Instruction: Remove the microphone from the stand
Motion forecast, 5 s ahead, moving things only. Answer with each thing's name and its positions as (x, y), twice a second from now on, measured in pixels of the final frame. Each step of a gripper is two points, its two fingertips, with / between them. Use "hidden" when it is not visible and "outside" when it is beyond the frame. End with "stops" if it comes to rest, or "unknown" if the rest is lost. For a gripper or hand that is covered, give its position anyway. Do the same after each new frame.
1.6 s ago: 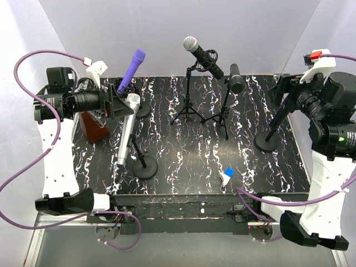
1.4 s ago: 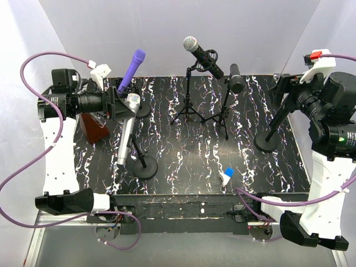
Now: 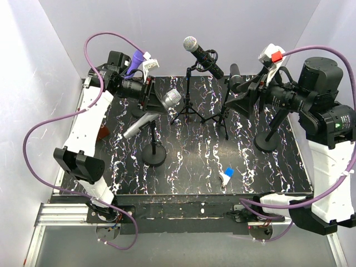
silver microphone: (152, 113) (144, 111) (143, 110) (143, 109) (142, 113) (145, 111) (141, 111) (140, 111) (138, 109) (132, 94) (103, 68)
black round-base stand with clip: (154, 144) (152, 144) (152, 144) (152, 144) (152, 147) (162, 147) (159, 146) (156, 145) (153, 144) (153, 143) (159, 145)
robot's left gripper: (167, 109)/(168, 112) (153, 92)/(162, 106) (151, 92)/(160, 105) (156, 105)/(159, 109) (154, 106)/(158, 110) (154, 103)/(158, 104) (150, 103)/(154, 103) (147, 101)/(151, 102) (147, 102)/(151, 102) (143, 82)/(147, 84) (101, 56)/(110, 62)
robot's right gripper: (225, 102)/(236, 88) (218, 112)/(226, 97) (191, 123)/(199, 102) (170, 131)/(177, 112) (158, 135)/(165, 117) (150, 137)/(155, 121) (148, 136)/(152, 127) (147, 130)/(148, 128) (142, 129)/(143, 127) (146, 122)/(146, 122) (154, 126)/(154, 126)

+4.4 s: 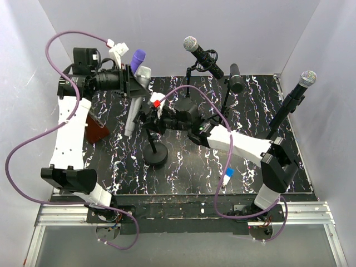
silver microphone: (137, 101) (105, 58) (95, 127) hidden (100, 173) stops
black round-base stand with clip: (152, 143) (158, 145) (160, 146) stops
robot's left gripper: (144, 91)/(148, 92) (107, 46)/(116, 52) (94, 122)/(102, 125) (92, 156)/(100, 158) (97, 161)/(104, 163) (100, 164)/(107, 166) (100, 158)/(115, 165) (124, 114)/(135, 134) (152, 115)/(155, 133) (152, 116)/(155, 128) (146, 116)/(154, 123)
robot's right gripper: (143, 124)/(143, 124) (153, 126)/(153, 125) (159, 136)/(166, 120) (166, 137)/(173, 119) (172, 138)/(178, 120) (172, 138)/(179, 120) (172, 139)/(179, 120) (178, 143)/(185, 126) (178, 147)/(183, 130) (173, 148)/(178, 133) (169, 150)/(175, 139)

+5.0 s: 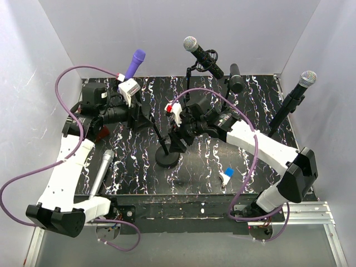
black round-base stand with clip: (162, 146) (156, 153) (143, 156) (142, 156) (142, 157) (145, 157) stops
robot's left gripper: (146, 116)/(153, 123) (137, 136)/(144, 147) (134, 140)/(140, 153) (133, 141)/(140, 154) (132, 143)/(139, 157) (131, 137)/(139, 147) (133, 131)/(142, 140) (135, 130)/(143, 139) (136, 131)/(144, 142) (135, 137)/(142, 149) (134, 140)/(141, 153)
robot's right gripper: (170, 150)/(175, 139) (168, 146)/(173, 141) (158, 151)/(164, 147) (150, 151)/(154, 151) (147, 153)/(148, 153) (154, 150)/(154, 150) (151, 148)/(151, 148) (160, 144)/(159, 132) (157, 156)/(160, 150) (153, 155)/(156, 155) (151, 153)/(153, 154)

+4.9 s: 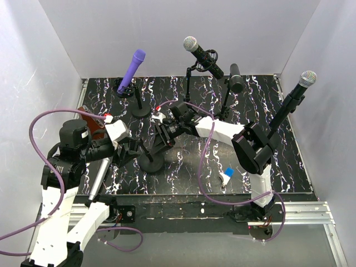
black round-base stand with clip: (147, 156) (148, 155) (151, 153) (151, 152) stops
robot's left gripper: (134, 140)/(141, 153) (132, 137)/(140, 148) (133, 129)/(142, 137) (135, 128)/(143, 136) (135, 128)/(143, 137) (135, 130)/(142, 140) (135, 130)/(142, 140) (135, 130)/(142, 139) (136, 127)/(144, 135) stops
robot's right gripper: (151, 153)/(154, 154) (152, 151)/(152, 151) (154, 146)/(154, 146) (162, 144)/(162, 128) (160, 148)/(164, 144) (155, 148)/(158, 148) (154, 148)/(157, 147) (155, 145)/(155, 145) (156, 144)/(156, 143) (161, 135)/(163, 120) (159, 147)/(164, 141)

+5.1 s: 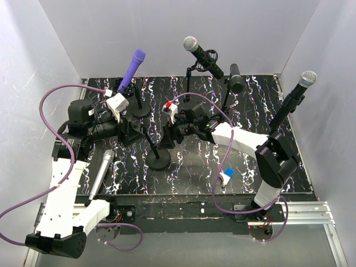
black round-base stand with clip: (153, 151) (153, 149) (153, 149) (152, 148) (147, 146) (149, 146) (152, 146) (154, 150) (154, 149) (153, 148) (149, 145)
robot's left gripper: (137, 127)/(145, 134) (137, 127)/(144, 135) (138, 126)/(145, 134) (141, 121)/(147, 130) (146, 122)/(150, 133) (146, 126)/(150, 137) (143, 149)/(145, 154) (137, 139)/(144, 151) (140, 125)/(149, 138) (148, 134)/(157, 140) (144, 136)/(150, 139)
robot's right gripper: (158, 147)/(163, 141) (159, 144)/(165, 141) (167, 149)/(172, 144) (175, 146)/(178, 138) (181, 154)/(184, 145) (167, 136)/(169, 126) (157, 133)/(159, 121) (148, 135)/(149, 121) (151, 129)/(155, 114) (178, 120)/(186, 106) (180, 124)/(188, 111)

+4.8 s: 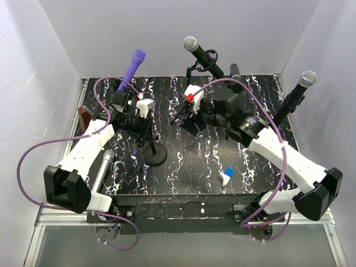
black round-base stand with clip: (153, 147) (141, 141) (131, 132) (126, 132) stops
glittery black microphone with silver head: (203, 57) (203, 57) (203, 57) (203, 57) (203, 57) (203, 57) (198, 61) (194, 65) (185, 78) (175, 94) (166, 102)
black tripod stand with shock mount: (190, 95) (190, 95) (190, 95) (190, 95) (190, 95) (190, 95) (185, 99) (180, 105) (170, 117) (162, 130) (158, 134)
robot's left gripper: (147, 138)/(153, 141) (135, 131)/(140, 135) (124, 121)/(130, 125) (119, 107)/(132, 115) (156, 81)/(166, 95) (181, 77)/(190, 86) (194, 69)/(199, 75) (188, 76)/(193, 81) (174, 91)/(178, 97) (164, 107)/(169, 113) (147, 100)/(162, 116)
robot's right gripper: (180, 124)/(188, 111) (180, 125)/(188, 112) (181, 127)/(188, 114) (182, 126)/(189, 113) (211, 82)/(225, 64) (219, 90)/(233, 76) (220, 91)/(233, 77) (213, 93)/(225, 80) (199, 118)/(205, 106) (197, 128)/(201, 113) (190, 139)/(192, 125)

